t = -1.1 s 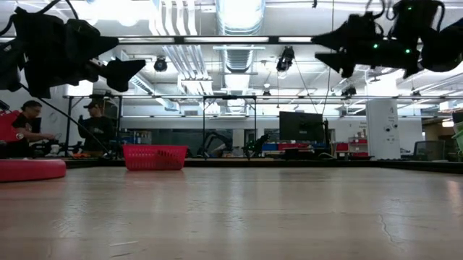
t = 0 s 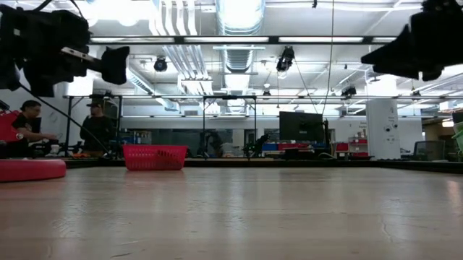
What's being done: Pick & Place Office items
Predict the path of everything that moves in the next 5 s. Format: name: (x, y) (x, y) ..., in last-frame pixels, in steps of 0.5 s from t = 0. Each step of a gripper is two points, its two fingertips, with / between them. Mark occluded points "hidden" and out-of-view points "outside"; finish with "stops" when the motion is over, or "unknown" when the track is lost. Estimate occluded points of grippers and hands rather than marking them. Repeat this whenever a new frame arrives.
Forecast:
robot's left gripper: (129, 50)/(81, 27) (133, 68)/(94, 44) (124, 73)/(86, 51) (135, 68)/(105, 59) (137, 58)/(106, 49) (124, 48)/(85, 36) (115, 33)/(67, 17) (96, 18)/(39, 2) (113, 42)/(72, 23) (108, 32)/(61, 10) (119, 36)/(84, 8)
robot's right gripper: (359, 60)/(370, 68) (367, 51)/(370, 61) (388, 51)/(389, 61) outside/(383, 13) (364, 56)/(378, 60) (368, 56)/(379, 60) (373, 48)/(379, 55) (388, 35)/(384, 47) (389, 38)/(383, 52) (389, 36)/(383, 54) (389, 43)/(383, 48)

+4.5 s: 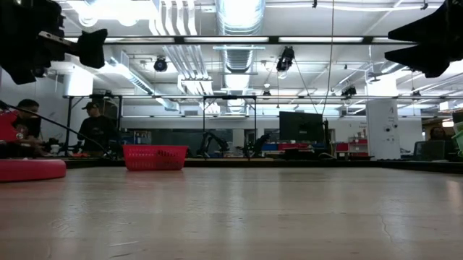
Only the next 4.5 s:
robot's left gripper: (108, 32)/(61, 10) (119, 36)/(84, 8) (107, 13)/outside (92, 17)/outside (72, 15)/outside (56, 24)/outside (92, 43)/(33, 19) (92, 40)/(34, 15) stops

